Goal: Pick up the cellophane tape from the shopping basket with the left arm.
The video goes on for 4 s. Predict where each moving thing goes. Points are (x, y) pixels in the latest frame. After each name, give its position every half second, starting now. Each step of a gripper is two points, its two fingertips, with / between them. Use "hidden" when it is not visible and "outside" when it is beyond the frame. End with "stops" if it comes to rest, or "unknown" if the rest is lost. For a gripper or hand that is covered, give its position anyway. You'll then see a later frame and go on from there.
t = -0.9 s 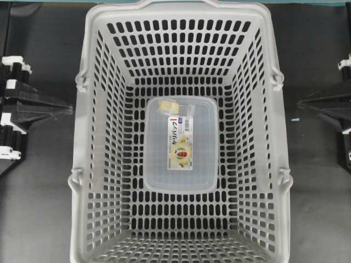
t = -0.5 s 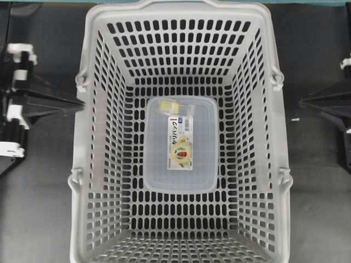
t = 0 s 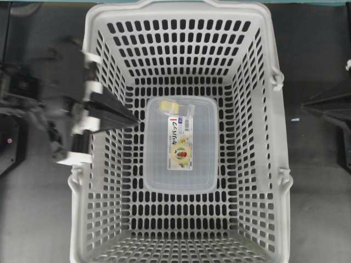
yellowish cellophane tape roll: (180, 153) (180, 153) (180, 153) (180, 153) (180, 153) (183, 141) (185, 130) stops
robot's left gripper: (139, 120)/(139, 124) (160, 123)/(159, 137) (184, 124)/(181, 165) (184, 135)/(179, 173) (184, 139)/(180, 169) (186, 129)/(183, 154) (189, 114)/(187, 142) stops
robot's right gripper: (316, 117)/(315, 104) (322, 134)/(317, 87) (324, 133)/(319, 86) (325, 134)/(320, 88) (324, 133)/(319, 87) (329, 132)/(325, 85) (334, 130)/(329, 83) stops

